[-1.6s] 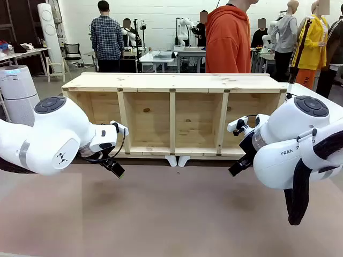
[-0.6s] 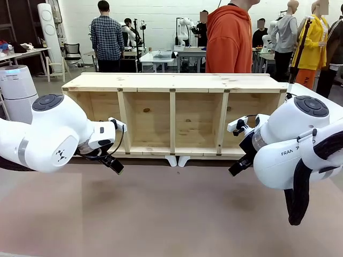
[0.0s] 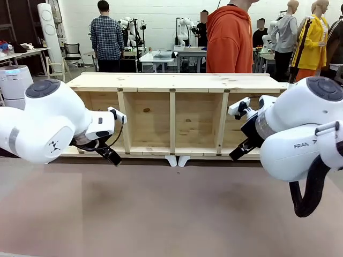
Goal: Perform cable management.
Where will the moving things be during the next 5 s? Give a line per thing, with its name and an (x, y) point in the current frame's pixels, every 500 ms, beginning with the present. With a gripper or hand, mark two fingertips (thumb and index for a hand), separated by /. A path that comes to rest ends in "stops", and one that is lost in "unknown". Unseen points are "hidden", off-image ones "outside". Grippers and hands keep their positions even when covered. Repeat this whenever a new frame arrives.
black power cable: hidden hidden hidden hidden (289, 96) hidden hidden hidden (205, 64) (192, 61) (164, 60)
hand on the left: outside outside outside outside outside outside outside outside (190, 32)/(198, 36) (183, 36)/(191, 39) (154, 39)/(156, 45)
hand on the right: outside outside outside outside (290, 96)/(300, 93) outside outside outside outside (183, 70)/(185, 74) outside
robot's left gripper: (119, 163)/(102, 150) (115, 140)/(96, 128) (99, 113)/(74, 103) (70, 103)/(41, 95) (66, 102)/(37, 94) stops
robot's right gripper: (251, 143)/(233, 156) (261, 125)/(240, 139) (286, 112)/(259, 124) (305, 106)/(276, 115) (310, 105)/(280, 114) stops

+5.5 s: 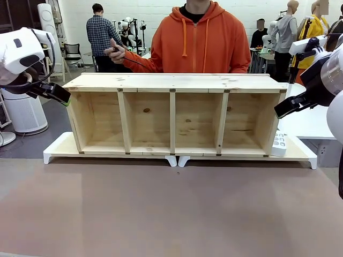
black power cable: (131, 60) hidden hidden hidden hidden hidden hidden (160, 164) (158, 166) (156, 169) (154, 171)

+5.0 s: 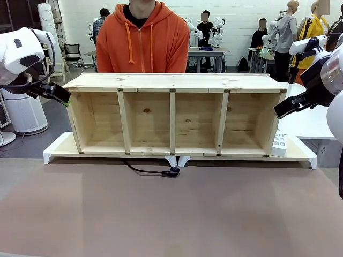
black power cable: (154, 171) (152, 172) (149, 174) (148, 175) (148, 175) (147, 177) (144, 178) stops
robot's right gripper: (310, 105)/(279, 114) (310, 105)/(279, 114) (310, 105)/(279, 114) (310, 105)/(279, 114) (310, 105)/(279, 114) (310, 105)/(279, 114) (310, 105)/(279, 114) (310, 105)/(279, 114) (308, 105)/(278, 115) (296, 103)/(268, 116) (296, 102)/(268, 115)

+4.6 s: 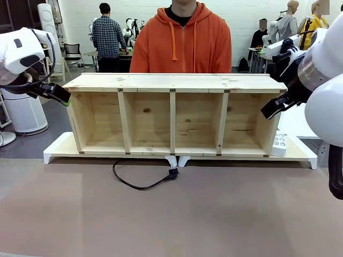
robot's right gripper: (296, 103)/(268, 115) (296, 102)/(268, 115) (295, 103)/(267, 116) (263, 107)/(240, 122) (268, 103)/(245, 118) stops

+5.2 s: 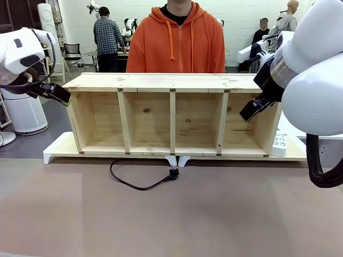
robot's right gripper: (269, 104)/(245, 118) (269, 104)/(245, 118) (269, 104)/(245, 118) (243, 105)/(223, 123) (223, 118)/(210, 137) (202, 137)/(193, 156) (185, 143)/(178, 162) (184, 144)/(177, 163) (182, 146)/(175, 164) (164, 162)/(165, 179) (170, 164)/(174, 179)

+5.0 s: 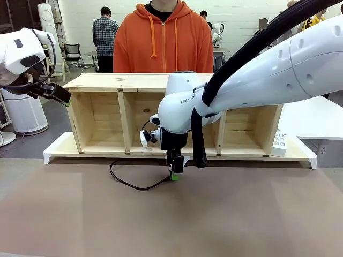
robot's right gripper: (170, 164)/(174, 179) (166, 167)/(171, 181) (165, 171)/(170, 185) (166, 173)/(172, 186) (168, 174)/(173, 185) (168, 177)/(171, 183) stops

